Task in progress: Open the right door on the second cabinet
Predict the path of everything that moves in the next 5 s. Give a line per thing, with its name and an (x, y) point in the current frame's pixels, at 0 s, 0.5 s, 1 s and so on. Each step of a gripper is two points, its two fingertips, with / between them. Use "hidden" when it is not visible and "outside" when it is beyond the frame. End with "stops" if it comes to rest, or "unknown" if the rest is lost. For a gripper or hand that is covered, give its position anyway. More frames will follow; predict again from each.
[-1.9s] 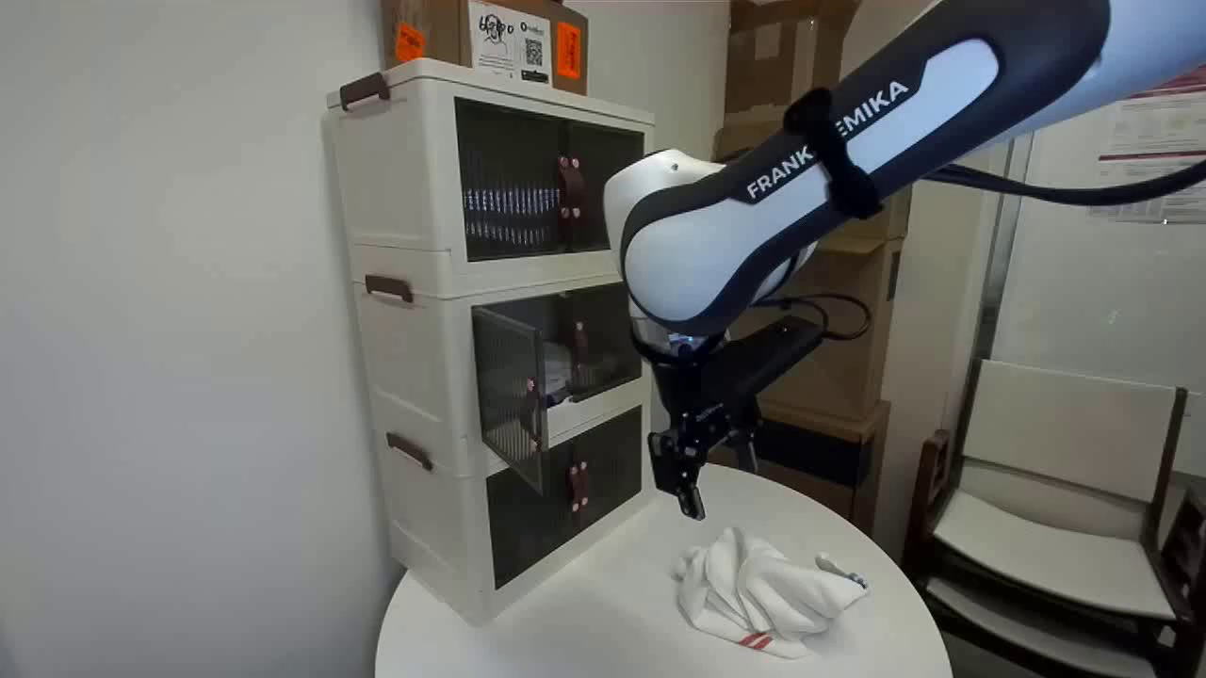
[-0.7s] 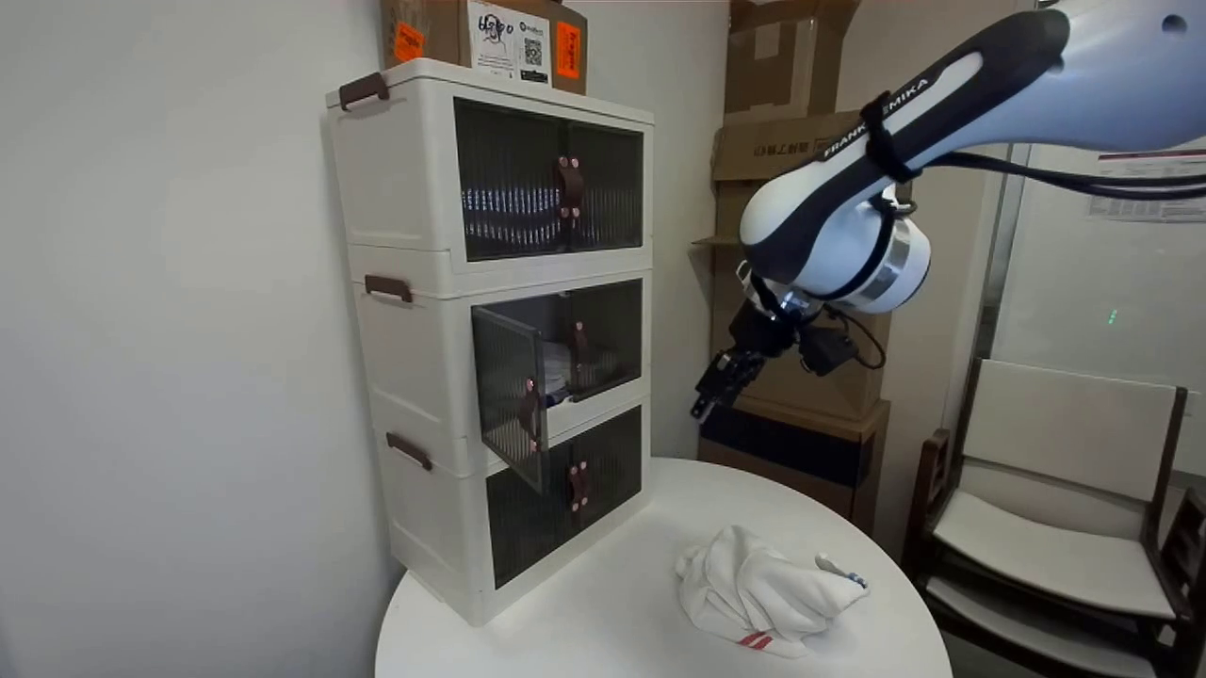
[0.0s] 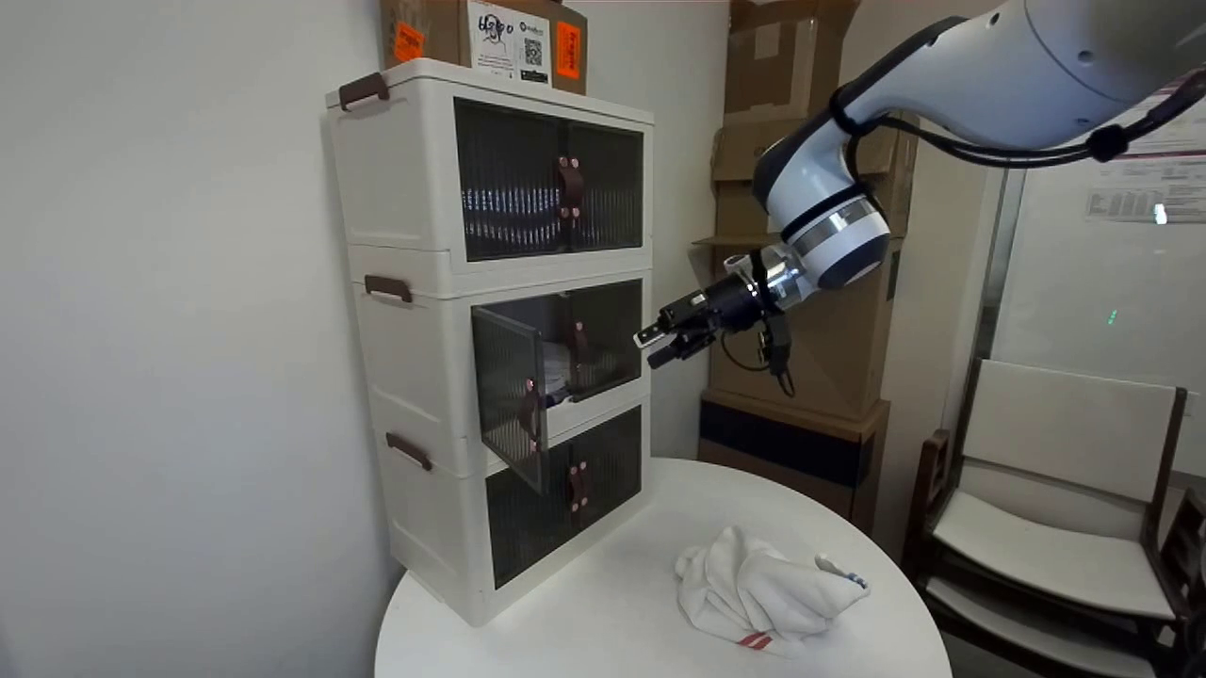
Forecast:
gripper: (651, 366)/(638, 348) (642, 372)/(628, 354) (670, 370)/(654, 354) (652, 368)/(641, 349) (634, 366)/(626, 350) (632, 364)/(626, 353) (619, 359)/(615, 346) (596, 350)/(594, 341) (588, 352)/(584, 347) (589, 345)/(584, 342) (573, 353)/(569, 351)

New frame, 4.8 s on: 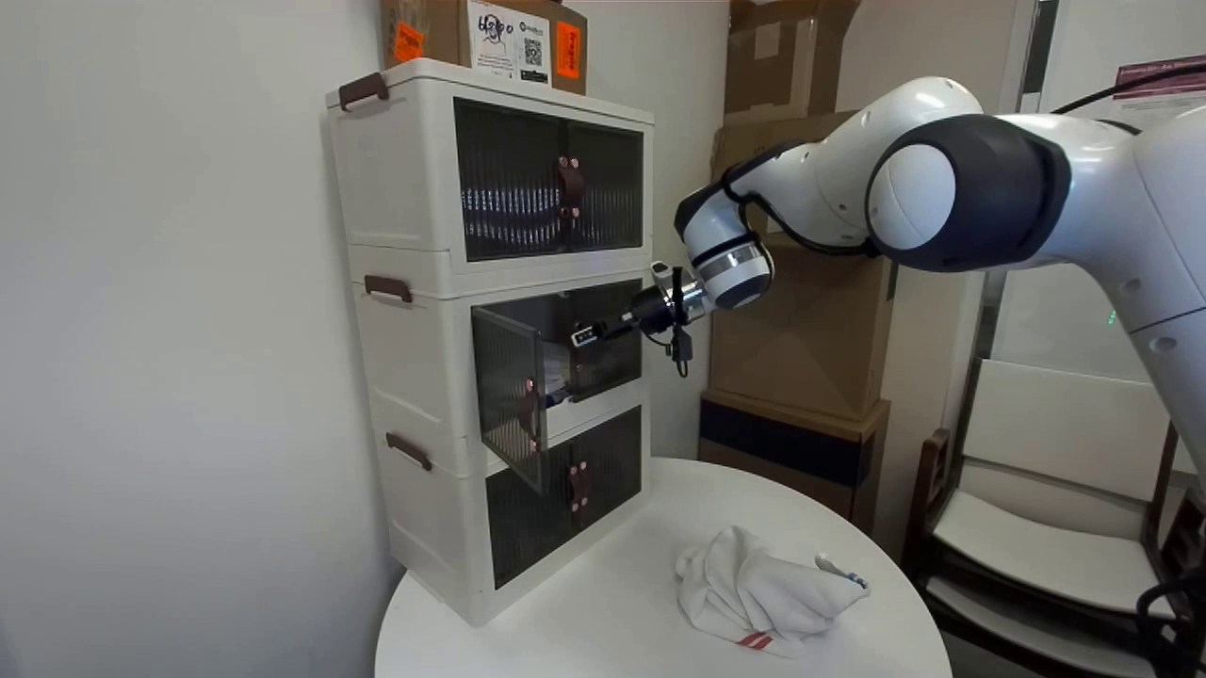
dark translucent cabinet door with brown handle: (607, 337) (607, 337) (611, 339) (624, 342) stops
gripper: (579, 348)/(574, 346) (574, 354)/(571, 353) (577, 355)/(576, 355) (607, 359)/(607, 358) (636, 356)/(633, 351) (638, 338)/(631, 324) (643, 325)/(629, 304) (639, 313)/(614, 283) (651, 280)/(617, 245) (698, 285)/(655, 263) (687, 309)/(645, 295)

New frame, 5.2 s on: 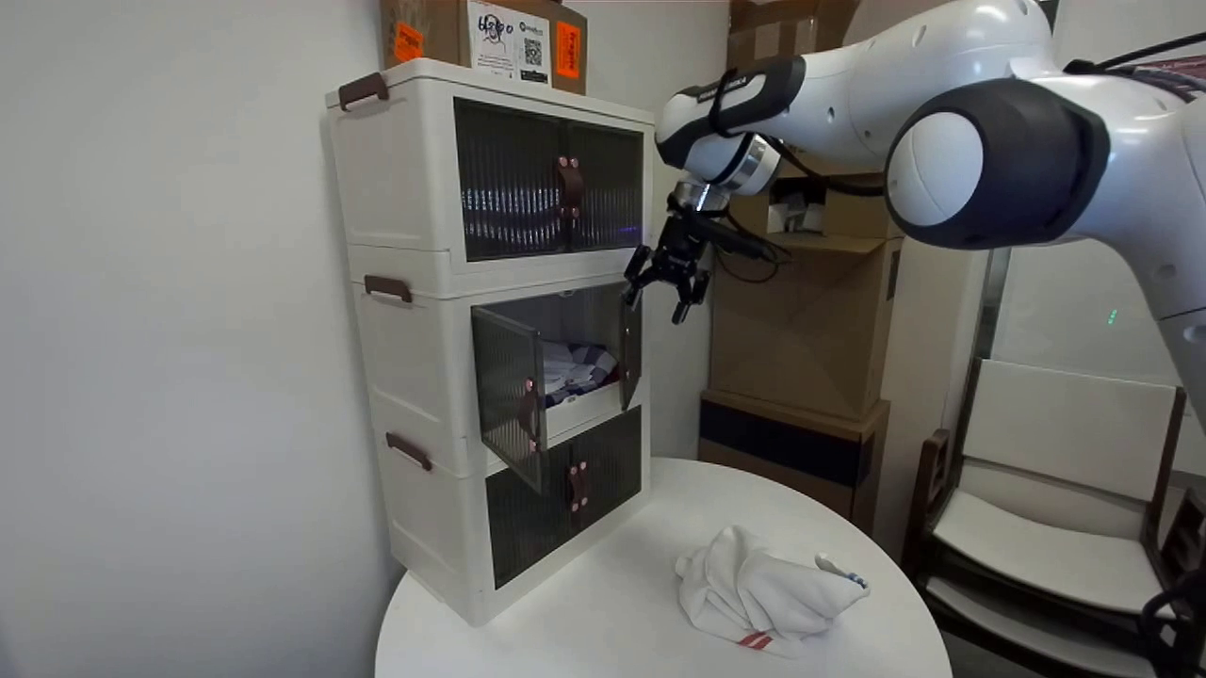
gripper: (677, 323)/(635, 311) (654, 338)/(613, 323) (635, 318)/(593, 293) (644, 314)/(601, 303) (644, 316)/(603, 314) (633, 318)/(591, 315) (630, 317)/(588, 316) (666, 284)/(624, 286) (722, 268)/(680, 265) (667, 280)/(628, 258) (642, 336)/(601, 315)

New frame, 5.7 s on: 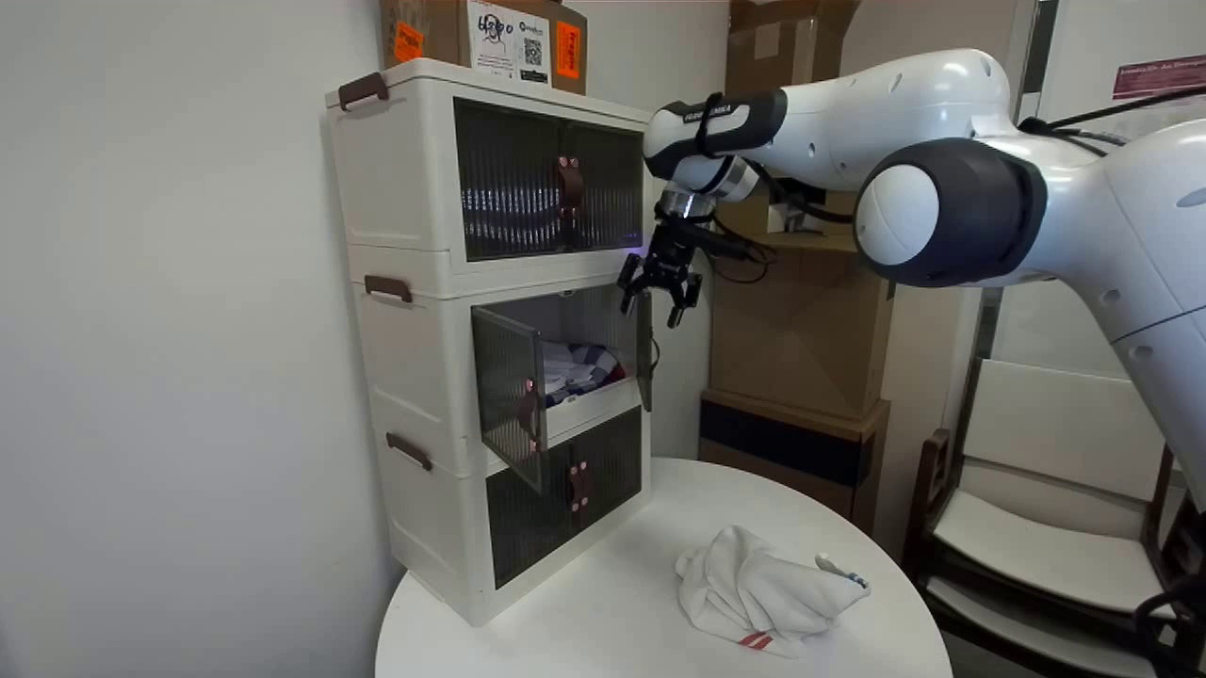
dark translucent cabinet door with brown handle: (644, 343) (662, 340) (678, 336) stops
gripper: (671, 328)/(629, 319) (718, 294)/(674, 290) (759, 295)/(716, 292) (787, 305)/(748, 302) (724, 261)/(690, 248) (653, 193)/(620, 169) (642, 274)/(608, 258) (667, 353)/(632, 351) (694, 414)/(666, 435) (669, 415)/(639, 443) (620, 386)/(583, 414)

